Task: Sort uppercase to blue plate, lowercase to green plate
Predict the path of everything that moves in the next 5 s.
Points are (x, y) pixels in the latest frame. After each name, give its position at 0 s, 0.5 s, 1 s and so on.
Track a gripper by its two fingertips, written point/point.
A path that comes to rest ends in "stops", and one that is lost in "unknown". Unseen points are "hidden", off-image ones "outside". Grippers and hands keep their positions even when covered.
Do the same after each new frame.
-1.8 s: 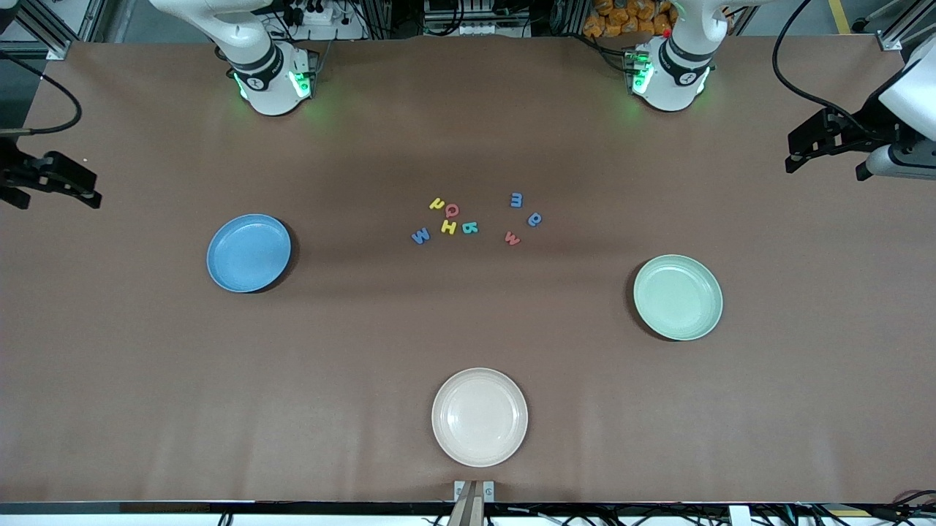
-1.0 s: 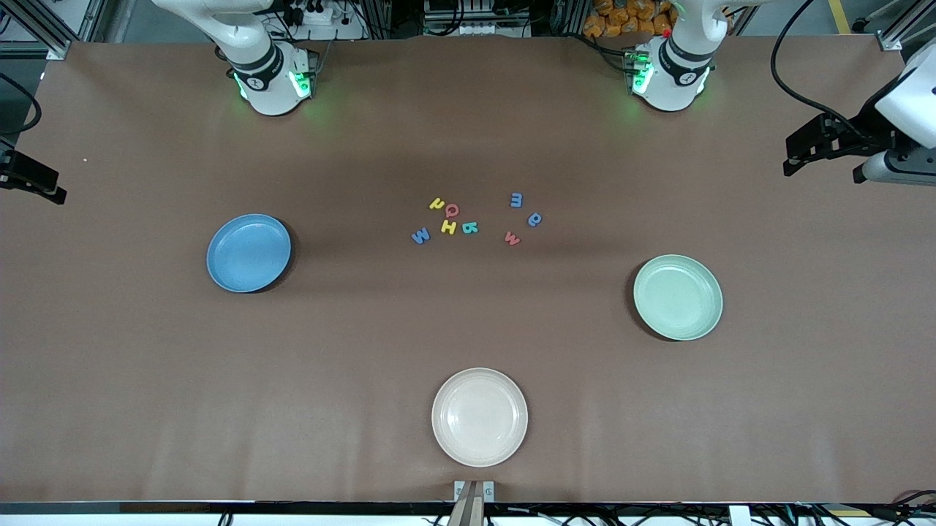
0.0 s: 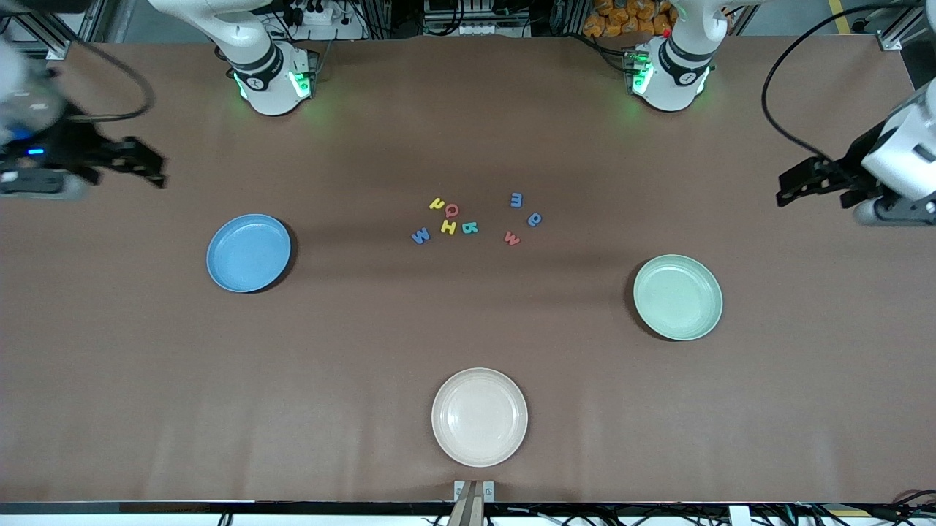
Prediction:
robot's left gripper: (782, 201)/(841, 202) (756, 232)/(810, 229) (721, 258)/(773, 256) (698, 271)/(748, 270) (694, 279)/(744, 277) (696, 281)/(746, 279) (697, 283)/(747, 281) (705, 287)/(755, 283) (712, 289)/(760, 284) stops
robot's right gripper: (99, 180)/(159, 183) (271, 161)/(326, 164) (367, 199)/(413, 193) (402, 218)/(442, 208) (397, 248)/(430, 228) (397, 254)/(427, 235) (402, 251)/(430, 232) (407, 247)/(432, 229) (414, 244)/(429, 233) (413, 245)/(427, 235) (360, 259)/(373, 248)

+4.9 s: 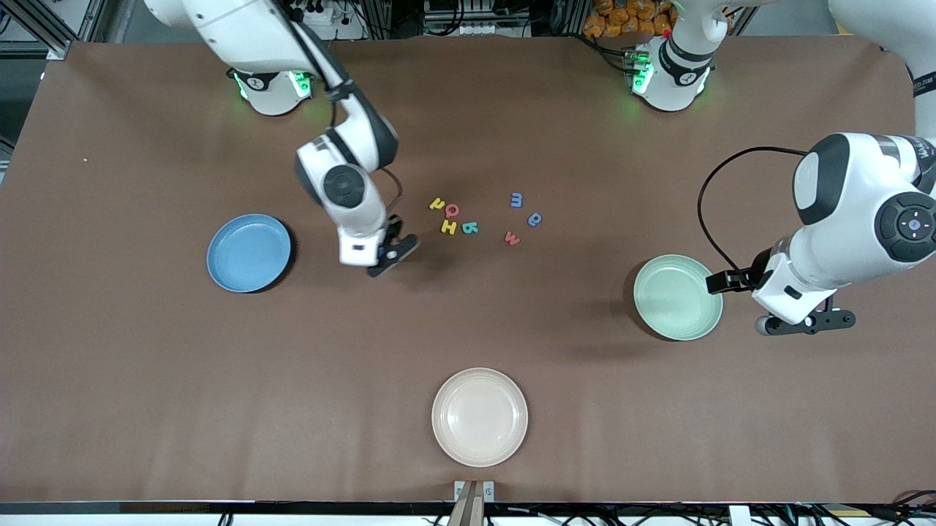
robot's left gripper: (714, 290)/(762, 284) (711, 290)/(760, 284) (630, 271)/(677, 266) (565, 256)/(608, 245) (521, 265)/(556, 245) (502, 270)/(530, 244) (497, 269)/(519, 241) (495, 260)/(516, 233) (495, 257)/(515, 230) (498, 254)/(512, 235) (501, 246)/(508, 238)
robot's right gripper: (375, 256)/(388, 246) (298, 266)/(311, 256) (270, 259)/(283, 248) (270, 261)/(295, 242) (306, 254)/(340, 238) (366, 235)/(403, 226) (416, 209)/(453, 207) (421, 221)/(456, 221) (428, 222)/(457, 222) (434, 225)/(458, 225) (441, 229)/(454, 229)

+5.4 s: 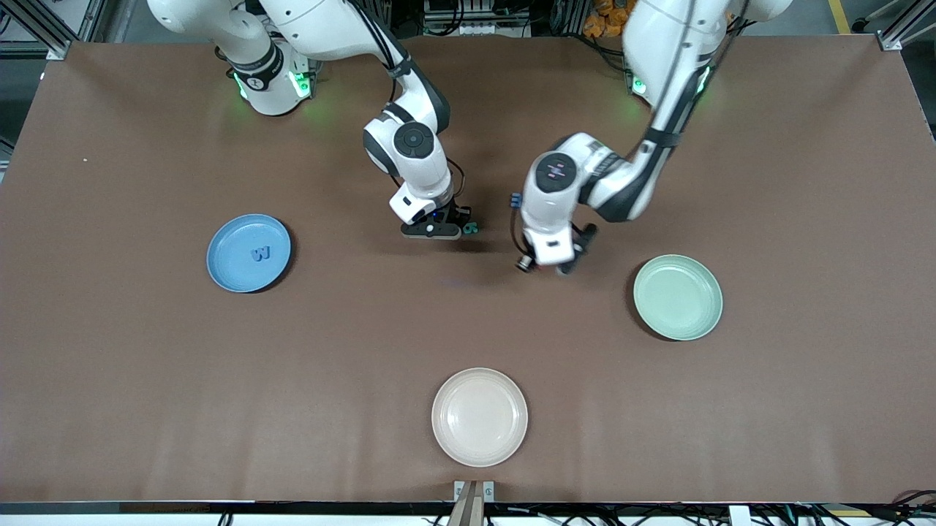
robot's left gripper: (530, 267)/(536, 258) (611, 309)/(615, 298) (674, 316)/(678, 305) (663, 311)/(679, 280) (587, 282)/(609, 253) (525, 240)/(548, 212) (523, 227)/(545, 202) (528, 236)/(549, 211) (524, 230)/(548, 207) (524, 230)/(547, 207) (527, 228)/(540, 215)
robot's right gripper: (440, 232)/(453, 232) (405, 252)/(418, 250) (329, 260)/(343, 256) (277, 253)/(290, 247) (266, 253)/(282, 245) (269, 254)/(292, 243) (347, 237)/(371, 229) (400, 218)/(424, 210) (432, 218)/(454, 205) (448, 219)/(468, 204) (448, 219)/(467, 202)

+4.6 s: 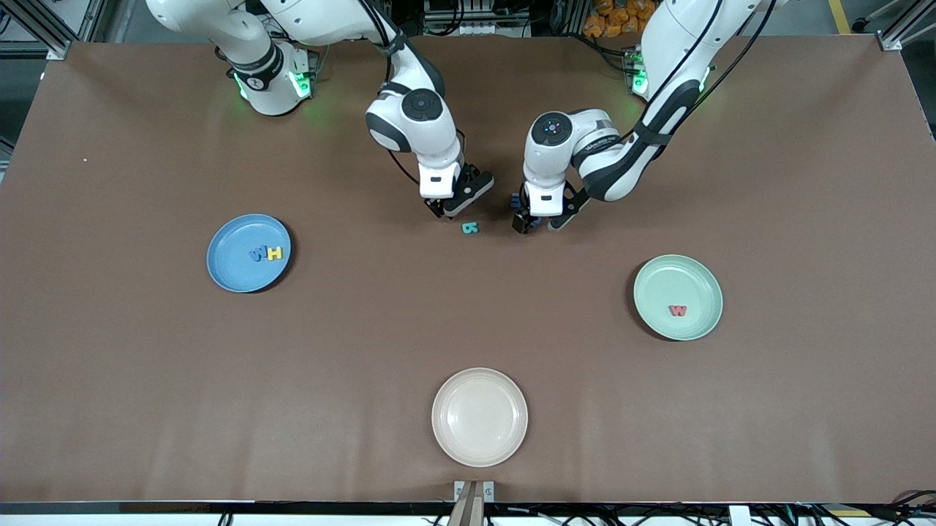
blue letter g: (534, 219) (534, 219) (534, 219) hidden hidden (657, 297) stops
robot's left gripper: (524, 230)/(547, 207) (528, 228)/(539, 216) (532, 230)/(542, 219) (551, 248)/(558, 237) (634, 288)/(639, 274) (669, 298)/(674, 280) (660, 299)/(673, 265) (624, 288)/(641, 256) (557, 253)/(579, 225) (507, 213)/(537, 193) (509, 200)/(545, 195)
robot's right gripper: (449, 218)/(469, 203) (448, 219)/(466, 203) (444, 219)/(461, 203) (444, 218)/(460, 204) (447, 218)/(457, 209) (444, 222)/(454, 214) (399, 246)/(410, 237) (310, 269)/(321, 258) (235, 263)/(246, 251) (221, 257)/(238, 238) (249, 257)/(270, 236)

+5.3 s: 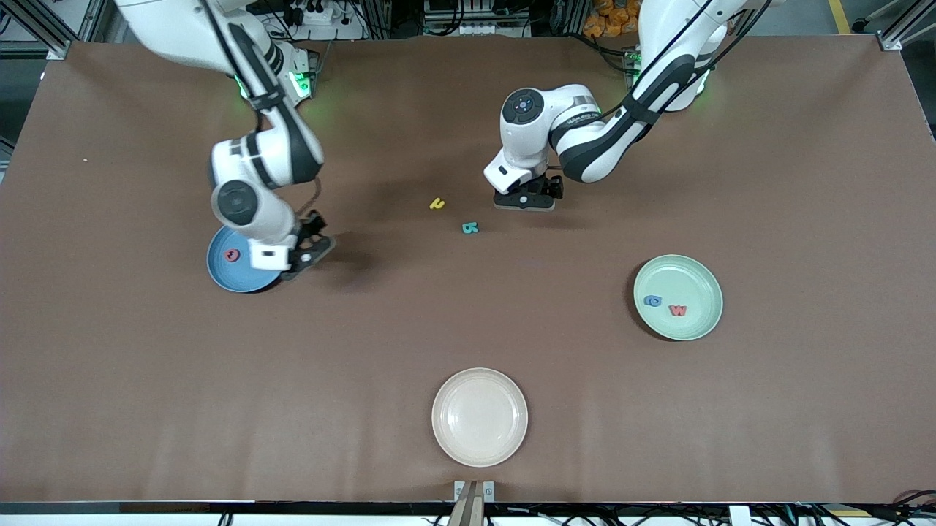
robot's left gripper: (511, 200)/(547, 202) (505, 196)/(540, 201) (501, 190)/(536, 196) (499, 190)/(534, 196) (499, 190)/(533, 196) (505, 194)/(518, 197) (506, 195)/(516, 195) (514, 212)/(525, 212) (559, 265)/(570, 261) (617, 304)/(626, 297) (657, 311)/(669, 298)
robot's right gripper: (294, 253)/(316, 234) (345, 245)/(368, 230) (375, 234)/(399, 222) (387, 230)/(412, 221) (403, 225)/(429, 218) (417, 226)/(442, 219) (423, 236)/(447, 227) (430, 239)/(452, 223) (432, 241)/(450, 222) (448, 229)/(467, 212) (462, 226)/(481, 210)

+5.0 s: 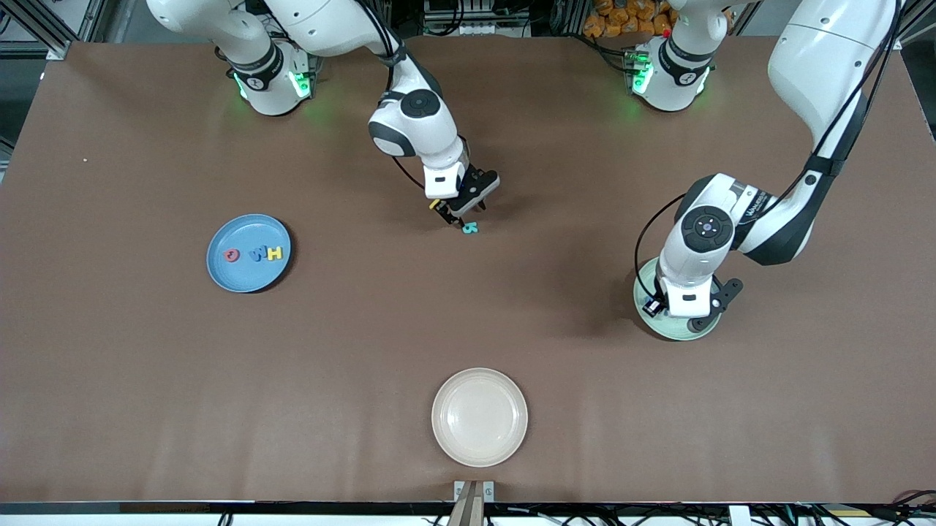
robot's left gripper: (657, 311)/(669, 298) (658, 316)/(684, 288) (699, 337)/(729, 308) (739, 342)/(777, 316) (762, 324)/(802, 298) (780, 294)/(827, 274) (787, 270)/(841, 255) (762, 261)/(814, 249) (700, 266)/(749, 254) (615, 267)/(659, 254) (515, 232)/(558, 227)
robot's right gripper: (462, 226)/(481, 210) (456, 239)/(477, 222) (457, 242)/(479, 225) (457, 241)/(480, 223) (463, 238)/(485, 221) (466, 238)/(482, 226) (470, 237)/(482, 228) (462, 244)/(474, 235) (401, 274)/(413, 263) (310, 272)/(324, 263) (245, 247)/(260, 238)

